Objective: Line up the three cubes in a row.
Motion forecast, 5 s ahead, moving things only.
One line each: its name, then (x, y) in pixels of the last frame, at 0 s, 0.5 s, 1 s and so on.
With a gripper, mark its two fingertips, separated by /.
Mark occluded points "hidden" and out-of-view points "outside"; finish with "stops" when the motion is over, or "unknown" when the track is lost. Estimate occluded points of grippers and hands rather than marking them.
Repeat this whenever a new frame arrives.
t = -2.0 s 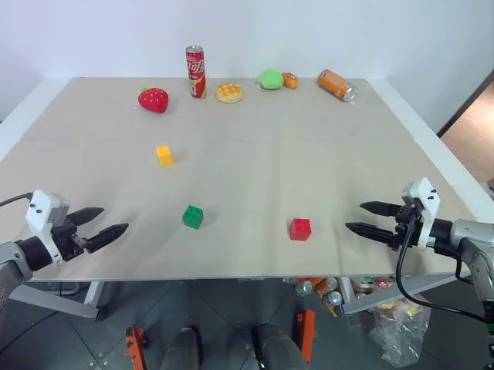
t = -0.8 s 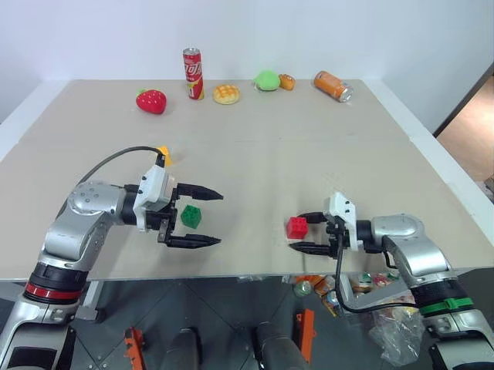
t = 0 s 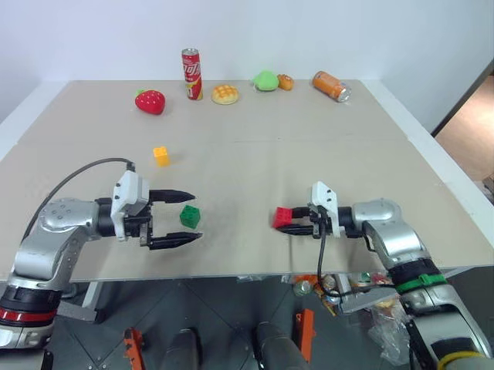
red toy cube: (282, 218) (269, 213) (269, 207) (269, 203) (272, 204) stops
green toy cube: (190, 217) (191, 217) (190, 217) (189, 217) (193, 215) (195, 209) (196, 209) (197, 208) (195, 209) (190, 203) (183, 190)
left gripper: (196, 197)/(203, 234) (174, 203)/(186, 242) (170, 200)/(184, 238) (149, 216)/(168, 243) (163, 217)/(182, 238) (182, 202)/(203, 219) (187, 207)/(209, 223) (189, 203)/(215, 214) (187, 205)/(214, 215) (182, 205)/(201, 207) (174, 188)/(194, 200)
right gripper: (286, 214)/(275, 228) (272, 204)/(266, 224) (270, 200)/(264, 217) (277, 180)/(274, 205) (283, 170)/(279, 202) (286, 159)/(277, 190) (288, 154)/(278, 187) (289, 154)/(278, 187) (288, 156)/(278, 188) (286, 159)/(276, 191) (283, 160)/(274, 191)

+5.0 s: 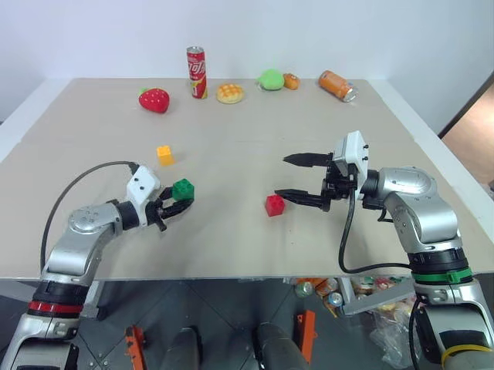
green toy cube: (183, 190) (220, 190) (235, 206) (240, 207) (239, 205) (235, 202) (233, 203) stops
left gripper: (174, 188)/(194, 200) (218, 186)/(228, 202) (232, 201)/(241, 217) (237, 202)/(246, 217) (235, 200)/(245, 215) (234, 187)/(243, 214) (228, 194)/(235, 221) (193, 187)/(206, 210) (158, 180)/(178, 199) (145, 175)/(172, 184) (155, 158)/(188, 164)
right gripper: (283, 160)/(274, 191) (298, 159)/(288, 192) (334, 165)/(318, 193) (334, 167)/(317, 195) (329, 164)/(312, 193) (326, 161)/(310, 190) (320, 154)/(305, 183) (306, 150)/(291, 179) (292, 145)/(277, 174) (278, 147)/(263, 176) (279, 151)/(265, 180)

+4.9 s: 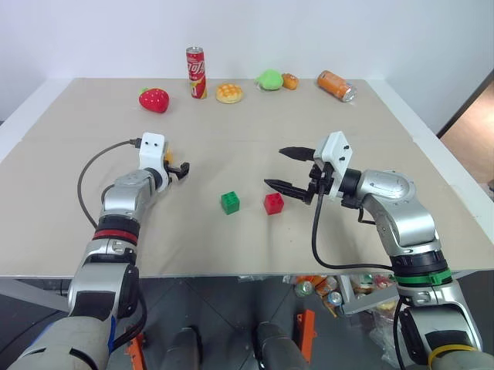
yellow toy cube: (164, 155) (165, 155) (165, 154) (165, 154) (166, 153) (185, 146) (195, 182) (201, 207) (199, 208) (196, 208) (195, 207)
left gripper: (155, 157)/(188, 163) (156, 162)/(189, 166) (151, 157)/(184, 160) (154, 157)/(183, 160) (158, 156)/(173, 160) (179, 150)/(191, 158) (190, 182)/(196, 194) (196, 205)/(199, 219) (194, 206)/(197, 220) (191, 206)/(194, 220) (190, 206)/(193, 219)
right gripper: (279, 151)/(264, 180) (283, 150)/(267, 180) (284, 150)/(268, 179) (284, 150)/(269, 179) (289, 151)/(272, 179) (295, 153)/(279, 181) (305, 158)/(289, 185) (314, 169)/(300, 198) (312, 174)/(300, 204) stops

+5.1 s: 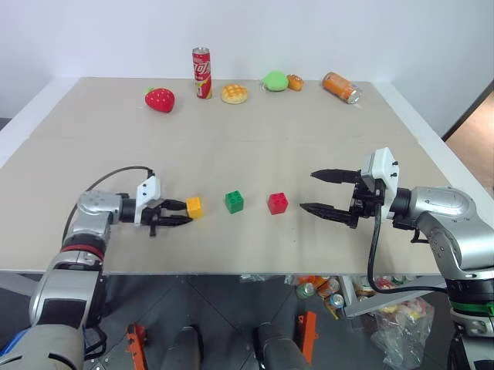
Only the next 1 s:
left gripper: (190, 206)/(193, 219) (190, 201)/(193, 217) (180, 194)/(185, 221)

